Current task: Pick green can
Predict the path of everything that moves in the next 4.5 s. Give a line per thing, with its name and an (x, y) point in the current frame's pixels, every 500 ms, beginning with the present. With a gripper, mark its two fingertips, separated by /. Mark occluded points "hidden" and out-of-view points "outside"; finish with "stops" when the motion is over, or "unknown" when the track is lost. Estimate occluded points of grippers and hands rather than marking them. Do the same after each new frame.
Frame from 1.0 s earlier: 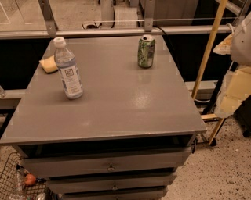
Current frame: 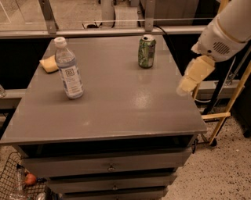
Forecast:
green soda can: (146, 52) (146, 52) (146, 52) (146, 52) (146, 52) (146, 52) (146, 52) (144, 53) (138, 55) (135, 51)
robot gripper: (181, 93)/(193, 49) (163, 82)/(188, 47) (158, 75)/(186, 44) (150, 69)/(176, 40) (142, 63)/(166, 36) (135, 58)/(158, 33) (132, 55)/(154, 33) (130, 52)/(148, 34) (131, 49)/(136, 41) (129, 46)/(134, 36)

